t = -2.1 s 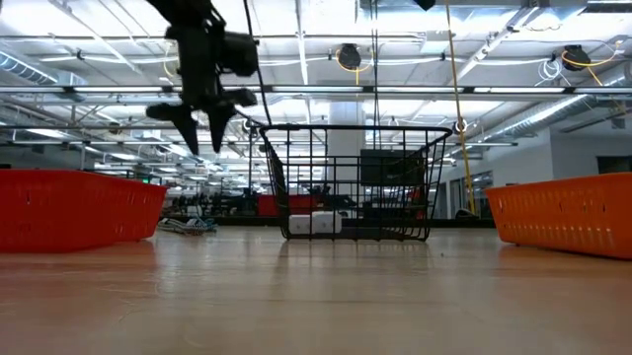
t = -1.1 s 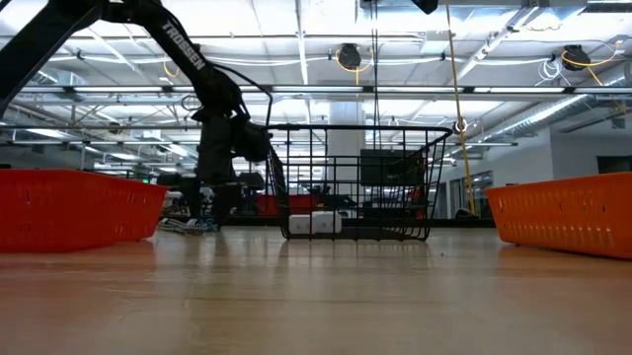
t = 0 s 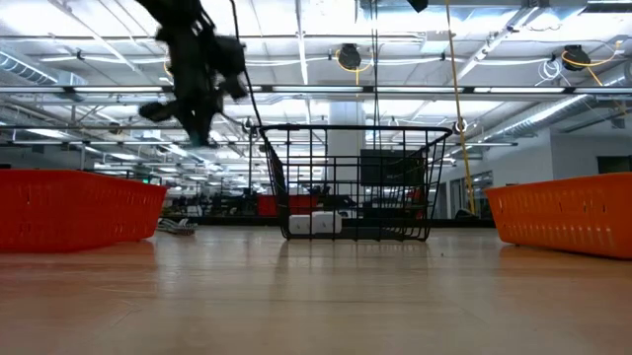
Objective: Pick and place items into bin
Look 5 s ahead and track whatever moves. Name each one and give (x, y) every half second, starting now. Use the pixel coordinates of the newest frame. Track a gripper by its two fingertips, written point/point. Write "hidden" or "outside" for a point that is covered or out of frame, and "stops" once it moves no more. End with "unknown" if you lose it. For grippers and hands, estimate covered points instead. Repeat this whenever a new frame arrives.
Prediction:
blue coiled cable: (201, 141) (153, 47) (95, 51) (55, 103) (45, 164) hidden hidden hidden hidden hidden hidden
robot's left gripper: (198, 145)/(202, 144) (158, 57)/(163, 54) (106, 67)/(113, 66) (52, 121)/(57, 121) (79, 179)/(87, 177) (89, 175)/(99, 173) (70, 170)/(117, 161) (166, 123)/(192, 106) (155, 167)/(182, 157) (164, 208)/(193, 201) (150, 226)/(180, 225)
robot's right gripper: outside outside/(347, 8) outside outside outside outside outside outside outside outside outside

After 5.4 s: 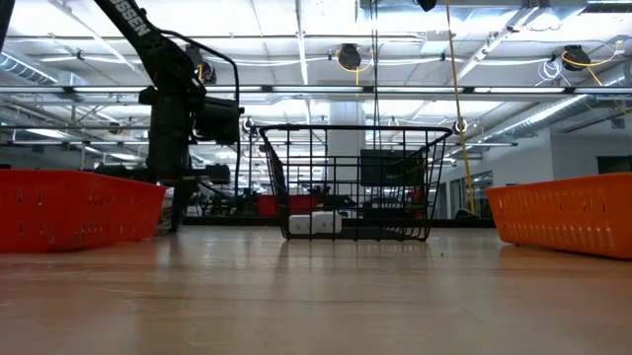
black and white braided cable: (166, 226) (192, 178) (174, 85) (109, 77) hidden hidden hidden hidden hidden hidden hidden
robot's left gripper: (160, 232)/(174, 231) (197, 185)/(200, 184) (176, 90)/(180, 89) (113, 95)/(117, 94) (75, 160)/(79, 160) (65, 182)/(98, 179) (26, 60)/(30, 59) outside outside outside (241, 235)/(242, 234)
robot's right gripper: outside outside outside outside outside outside outside outside outside/(384, 9) (429, 4)/(425, 19) outside

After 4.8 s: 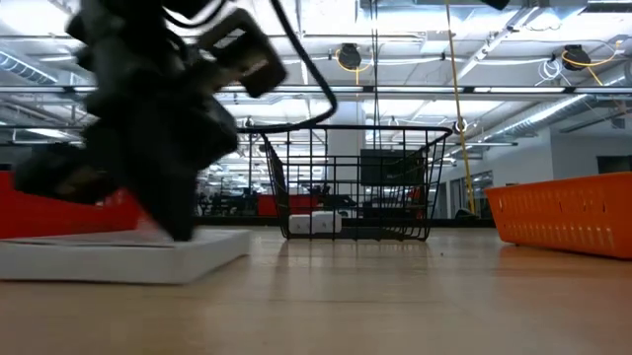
red plastic basket: (65, 209) (82, 209) stops
white and green Acer box: (118, 254) (261, 259) (318, 264) (318, 264) (320, 265) (322, 266) (309, 264) (282, 238) (252, 207) (265, 183) (237, 227)
robot's left gripper: (177, 251)/(178, 250) (343, 202)/(344, 200) outside (221, 124)/(221, 123) (223, 235)/(224, 234) (256, 215)/(257, 214) (230, 242)/(231, 241) (214, 263)/(215, 263) (213, 270)/(214, 270) (288, 217)/(290, 215) (291, 190)/(292, 188)
robot's right gripper: outside outside/(451, 2) (500, 1)/(503, 36) (528, 118)/(541, 166) (474, 195)/(486, 212) (455, 216)/(455, 217) (443, 289)/(443, 289) (364, 249)/(364, 249) (323, 197)/(323, 197) (289, 160)/(289, 160) (310, 205)/(310, 205)

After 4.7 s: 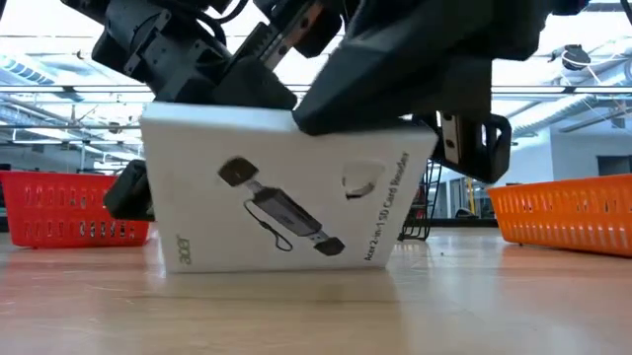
red plastic basket: (82, 209) (82, 209) (82, 209) (82, 209) (86, 209) (106, 209) (117, 209) (123, 210) (130, 211) stops
white and green Acer box: (284, 189) (205, 252) (204, 252) (203, 252) (210, 253) (255, 257) (282, 259) (282, 259) (282, 259) (282, 259) (247, 219)
robot's left gripper: (302, 202)/(305, 199) (287, 196)/(288, 195) (252, 161)/(253, 161) (183, 166)/(183, 166) (172, 248)/(172, 248) (259, 227)/(260, 227) (161, 114)/(161, 113) (101, 213)/(101, 213) (166, 163)/(166, 163) (189, 228)/(189, 228) (191, 293)/(191, 293)
robot's right gripper: (301, 177)/(301, 177) (315, 207)/(315, 207) (329, 211)/(329, 211) (377, 110)/(377, 110) (434, 159)/(434, 159) (493, 218)/(493, 218) (466, 217)/(466, 217) (454, 215)/(454, 215) (425, 211)/(425, 211) (406, 244)/(406, 244) (366, 273)/(366, 273)

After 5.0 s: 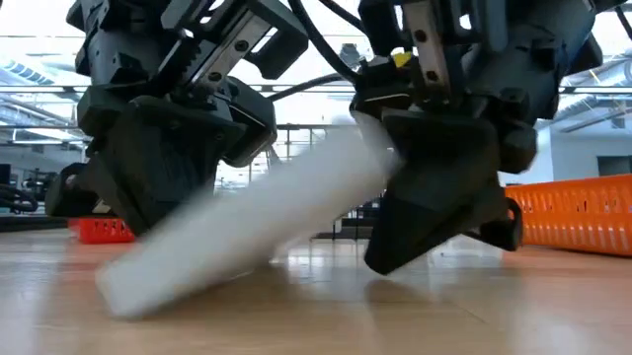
white and green Acer box: (247, 219) (306, 193) (307, 183) stops
robot's left gripper: (191, 293)/(191, 293) (240, 255)/(240, 255) (261, 235)/(261, 235) (252, 233)/(254, 231) (204, 213)/(212, 204) (55, 254)/(61, 247) (63, 211)/(83, 176) (91, 182)/(122, 124) (96, 181)/(125, 128) (93, 183)/(121, 132) (87, 170)/(116, 125)
robot's right gripper: (366, 273)/(366, 273) (323, 228)/(323, 228) (312, 207)/(312, 207) (310, 204)/(310, 204) (316, 207)/(316, 207) (316, 208)/(316, 208) (314, 205)/(314, 205) (322, 208)/(322, 208) (376, 227)/(376, 227) (380, 60)/(380, 60) outside

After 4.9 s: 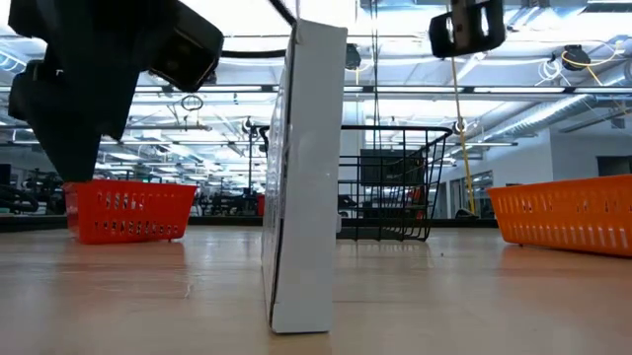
white and green Acer box: (302, 181) (302, 181) (302, 181) (302, 181) (302, 181) (302, 181) (302, 181) (359, 151) (416, 121) (502, 87) (587, 110)
robot's left gripper: (84, 186)/(114, 140) outside outside outside outside outside outside outside outside outside outside
robot's right gripper: outside outside outside outside (277, 11)/(326, 66) (279, 43)/(328, 92) (274, 93)/(326, 137) (250, 107)/(306, 155) (298, 146)/(307, 152) (482, 57)/(486, 60) (565, 92)/(570, 94)

